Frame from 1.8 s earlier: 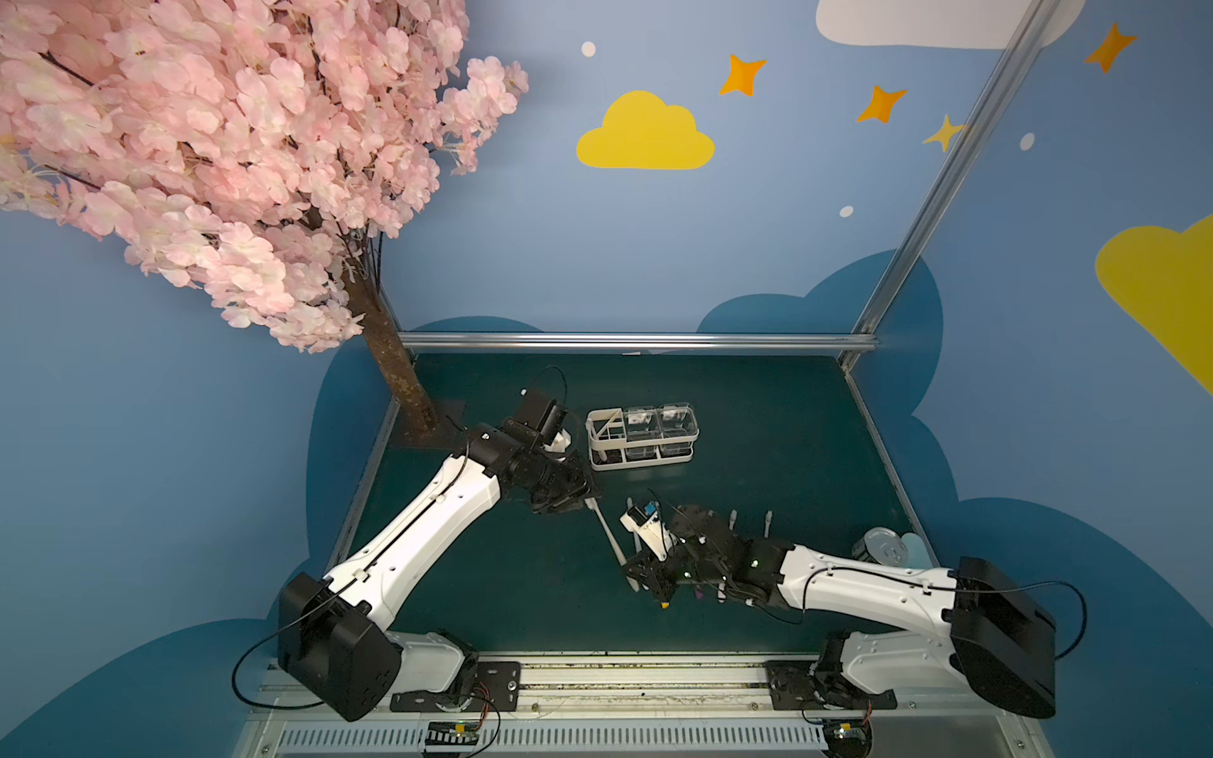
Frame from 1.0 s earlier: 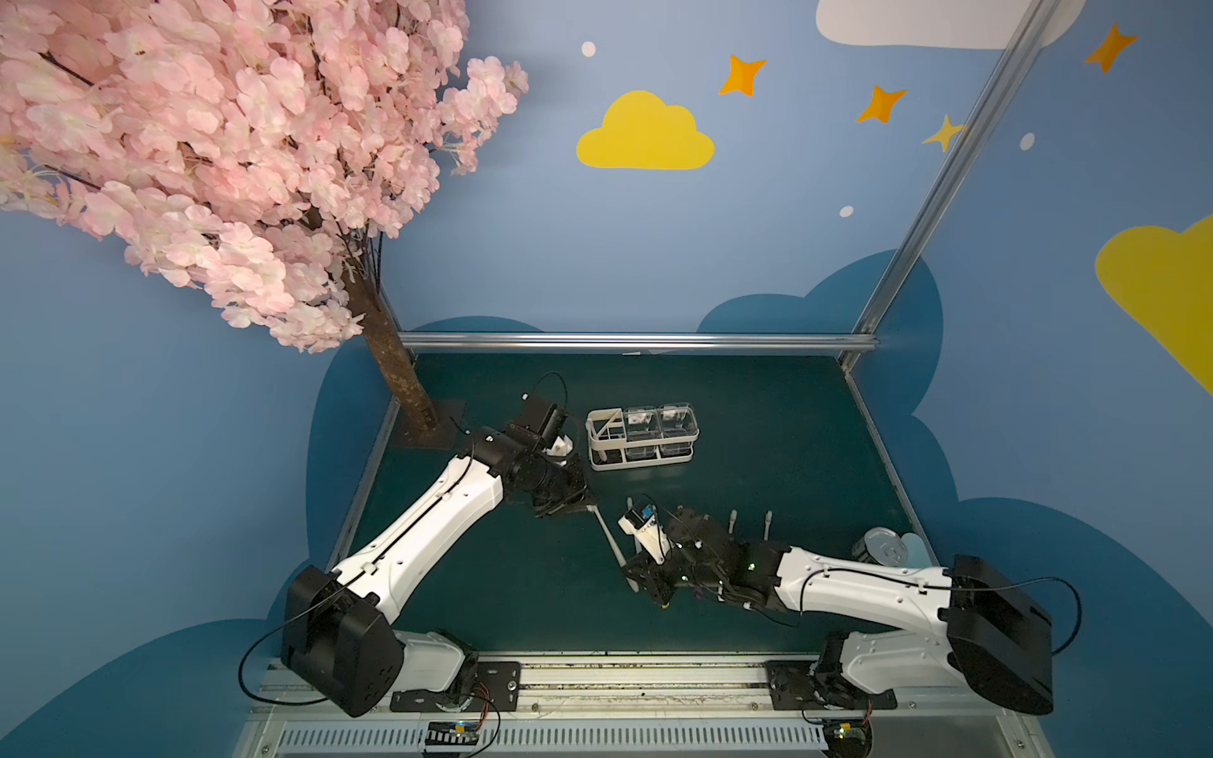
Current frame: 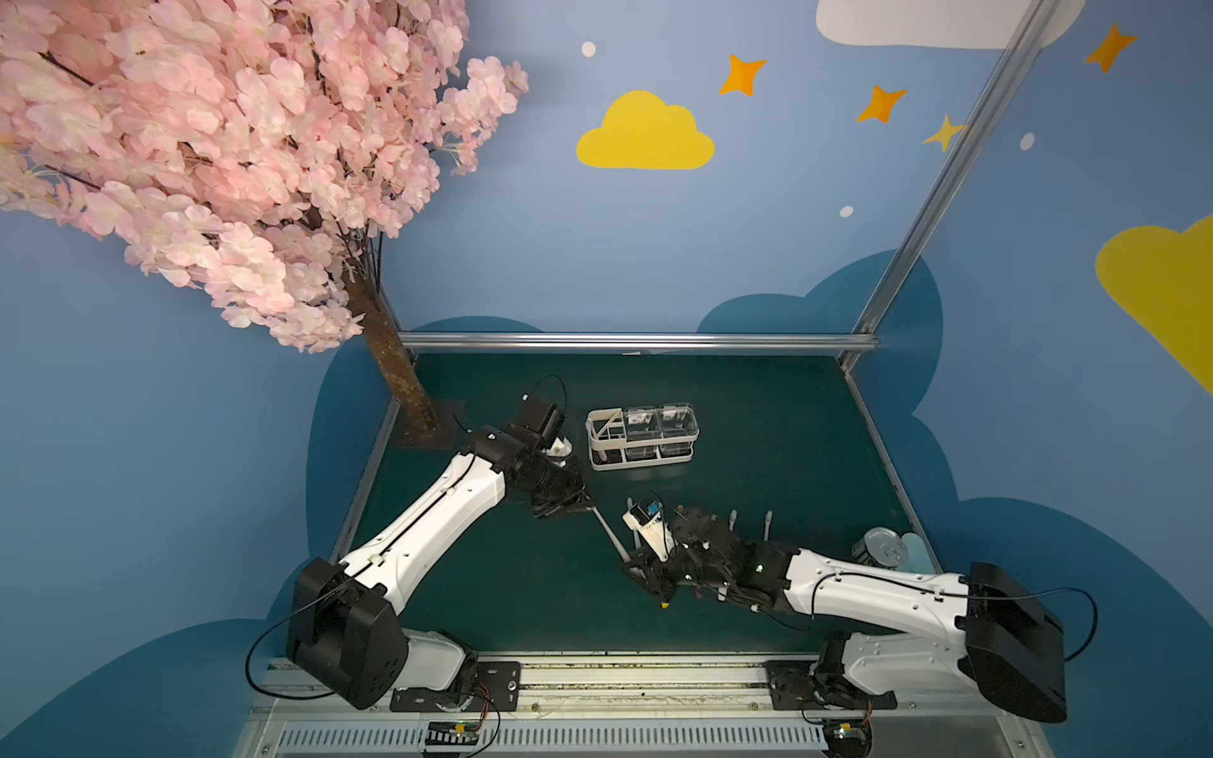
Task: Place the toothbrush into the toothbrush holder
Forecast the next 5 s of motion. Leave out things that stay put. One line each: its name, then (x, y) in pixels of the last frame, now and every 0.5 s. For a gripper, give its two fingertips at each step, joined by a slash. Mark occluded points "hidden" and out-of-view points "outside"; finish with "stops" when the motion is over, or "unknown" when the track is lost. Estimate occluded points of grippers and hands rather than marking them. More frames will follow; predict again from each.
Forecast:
beige toothbrush: (610, 534) (593, 498) (602, 460) (610, 423) (621, 409) (619, 408) (618, 412) (617, 417) stops
left gripper: (595, 504)/(589, 508) (580, 460)/(574, 464) (598, 429)/(591, 432) (616, 397)/(609, 399) (631, 390)/(623, 392) (629, 389)/(621, 391) (628, 394)/(620, 396) (628, 401)/(621, 402) (629, 407)/(622, 409) stops
right gripper: (620, 572)/(633, 559) (644, 565)/(656, 546) (667, 561)/(676, 541) (689, 558)/(695, 535) (697, 558)/(700, 537) (693, 559)/(697, 538) stops

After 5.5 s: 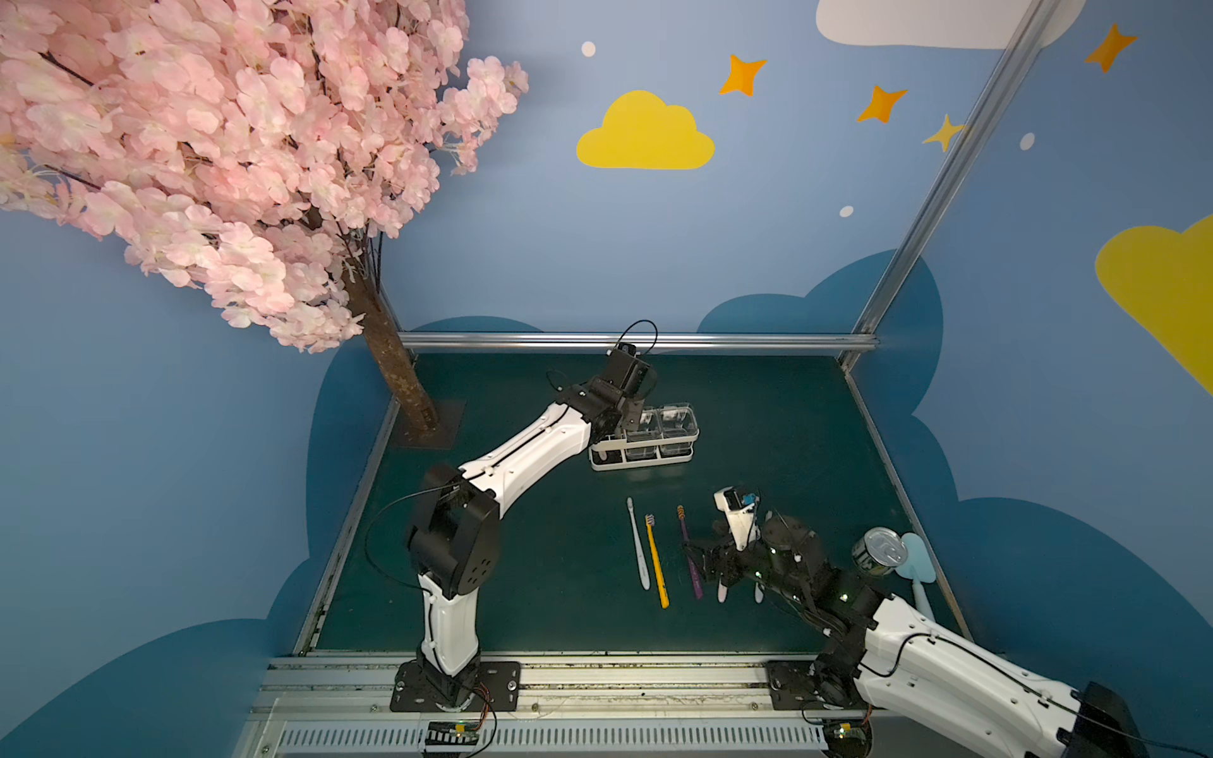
left gripper: (633, 415)/(622, 415) (639, 419)/(618, 415) (652, 404)/(627, 400) (587, 437)/(582, 461) (555, 458)/(553, 488) (553, 457)/(553, 485) (552, 455)/(552, 485) (553, 455)/(553, 485) (555, 453)/(555, 483) (559, 453)/(559, 483) (580, 470)/(580, 499)
right gripper: (686, 561)/(692, 540) (686, 561)/(692, 540) (682, 565)/(688, 544) (657, 549)/(666, 530) (628, 536)/(642, 522) (620, 534)/(639, 525) (620, 527)/(641, 519) (622, 523)/(641, 517) (629, 517)/(637, 514) (627, 512)/(635, 508) (634, 498)/(641, 494)

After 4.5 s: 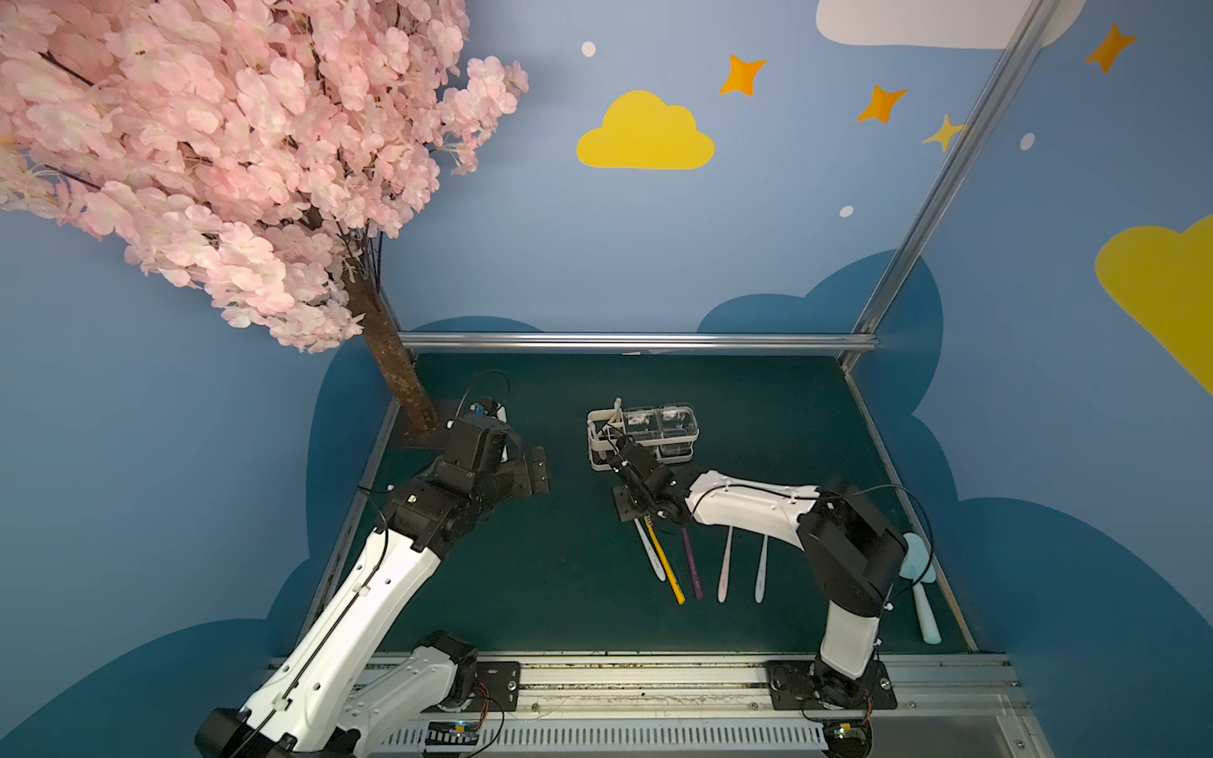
pale blue toothbrush: (644, 538) (652, 531) (660, 523) (664, 517) (665, 515) (663, 514) (661, 514) (661, 514) (663, 515) (663, 515) (635, 517)
left gripper: (559, 453)/(559, 483) (580, 470)/(580, 499) (610, 510)/(613, 535) (654, 530)/(656, 556) (680, 534)/(680, 557) (676, 533)/(676, 557) (674, 536)/(674, 554) (673, 542)/(673, 548) (673, 542)/(673, 548) (673, 542)/(673, 548) (643, 550)/(643, 555)
right gripper: (627, 512)/(635, 508) (634, 498)/(641, 494) (647, 486)/(653, 482) (652, 479)/(658, 475) (654, 475)/(659, 471) (652, 472)/(657, 468) (650, 472)/(656, 468) (652, 472)/(658, 466) (652, 476)/(658, 460) (650, 478)/(658, 457) (661, 483)/(665, 459)

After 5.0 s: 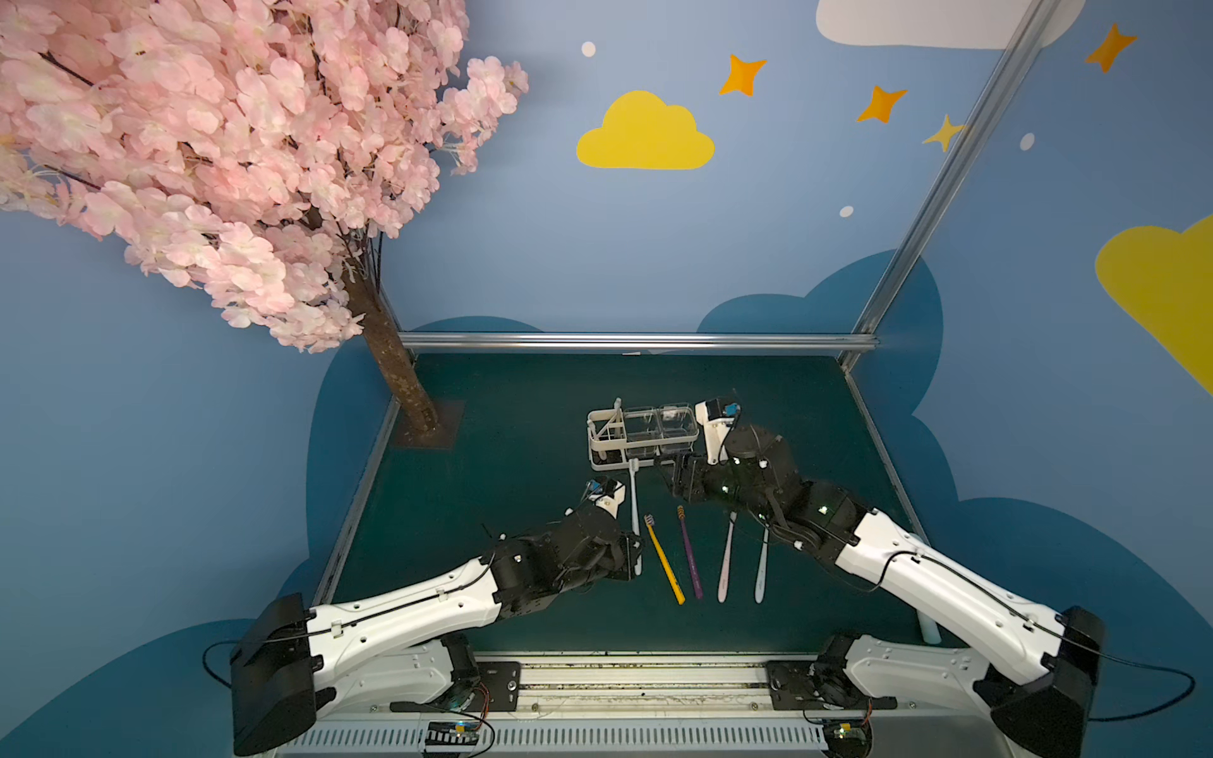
pale blue toothbrush: (635, 517) (616, 532) (616, 536) (616, 536) (619, 525) (631, 491) (625, 421) (620, 417) (622, 420) (622, 430) (622, 438)
left gripper: (643, 550)/(643, 555) (616, 559)/(614, 565) (612, 563)/(610, 568) (612, 561)/(610, 570) (622, 558)/(616, 579) (595, 496)/(593, 529) (540, 468)/(544, 500) (533, 468)/(538, 498) stops
right gripper: (661, 483)/(665, 459) (635, 489)/(637, 468) (625, 498)/(627, 483) (627, 496)/(629, 491) (630, 487)/(632, 481) (639, 453)/(641, 447) (629, 392)/(633, 387) (612, 394)/(618, 390) (617, 401)/(622, 397) (617, 417)/(622, 413) (614, 432)/(620, 428)

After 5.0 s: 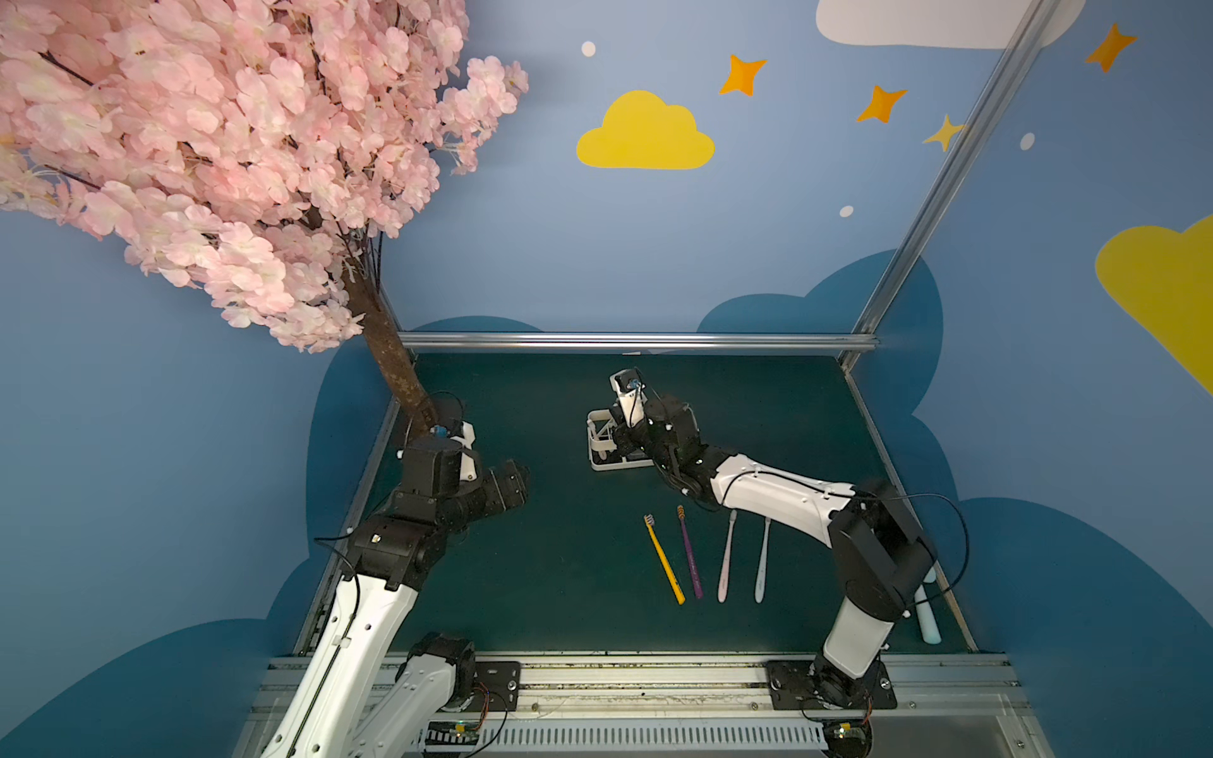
yellow toothbrush: (665, 559) (665, 559) (665, 559) (665, 559) (665, 559) (665, 559) (665, 559) (665, 559) (671, 557) (673, 555) (671, 504)
left gripper: (531, 464)/(538, 495) (531, 464)/(538, 495) (531, 464)/(538, 495) (531, 464)/(538, 495) (531, 464)/(538, 495) (531, 464)/(538, 495) (531, 464)/(538, 495) (531, 464)/(538, 495) (531, 464)/(538, 495) (531, 464)/(538, 495) (570, 479)/(574, 504)
right gripper: (614, 432)/(620, 428) (612, 438)/(620, 434) (612, 441)/(623, 432) (615, 450)/(631, 437) (636, 467)/(652, 452) (645, 528)/(662, 515) (643, 542)/(661, 532) (642, 538)/(660, 530) (650, 532)/(658, 529) (650, 529)/(658, 525) (654, 470)/(660, 464)

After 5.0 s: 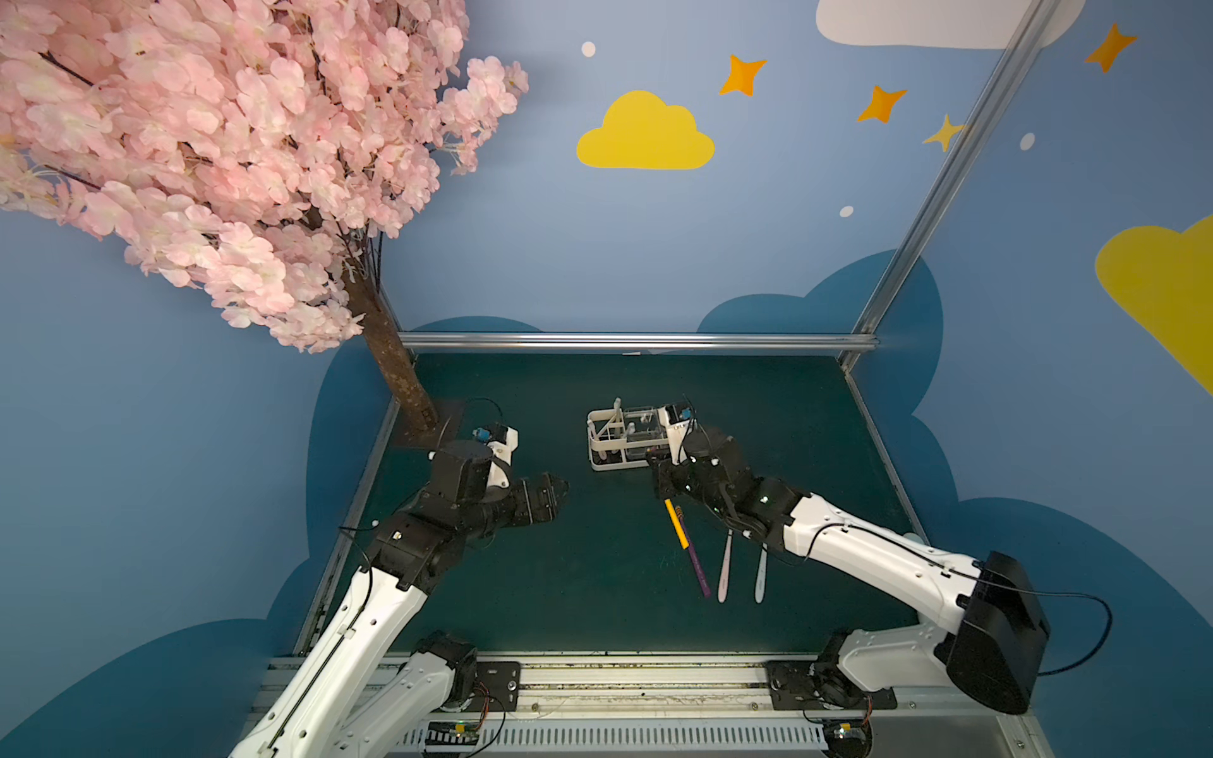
yellow toothbrush: (671, 504) (665, 493) (658, 482) (652, 480) (650, 481) (652, 482) (650, 487) (639, 495) (629, 517) stops
left gripper: (570, 479)/(574, 504) (613, 491)/(616, 514) (656, 503)/(658, 525) (670, 511)/(672, 528) (666, 518)/(666, 527) (665, 520)/(665, 527) (660, 526)/(660, 531) (648, 537)/(648, 543) (633, 562)/(632, 568) stops
right gripper: (654, 470)/(660, 464) (650, 457)/(655, 451) (646, 443)/(650, 437) (640, 439)/(644, 433) (639, 436)/(643, 431) (641, 438)/(646, 429) (647, 440)/(653, 427) (657, 443)/(664, 425) (639, 463)/(642, 447) (623, 476)/(625, 462) (619, 476)/(621, 466)

